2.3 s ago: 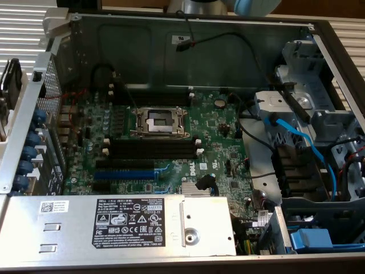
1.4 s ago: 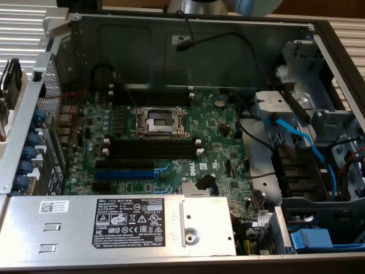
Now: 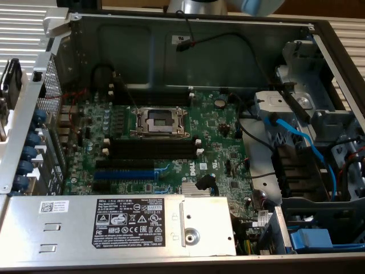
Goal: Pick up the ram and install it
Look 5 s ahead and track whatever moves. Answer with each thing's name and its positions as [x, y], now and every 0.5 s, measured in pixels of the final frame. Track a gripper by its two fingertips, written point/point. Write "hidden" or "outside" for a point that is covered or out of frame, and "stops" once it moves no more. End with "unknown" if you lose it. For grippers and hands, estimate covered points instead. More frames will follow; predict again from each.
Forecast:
green RAM stick: hidden hidden hidden hidden hidden hidden hidden [3, 34] [22, 36] [48, 38] [70, 39]
gripper: outside outside outside outside outside outside outside outside [7, 27]/[7, 29] [43, 32]/[43, 34] [66, 32]/[65, 33]

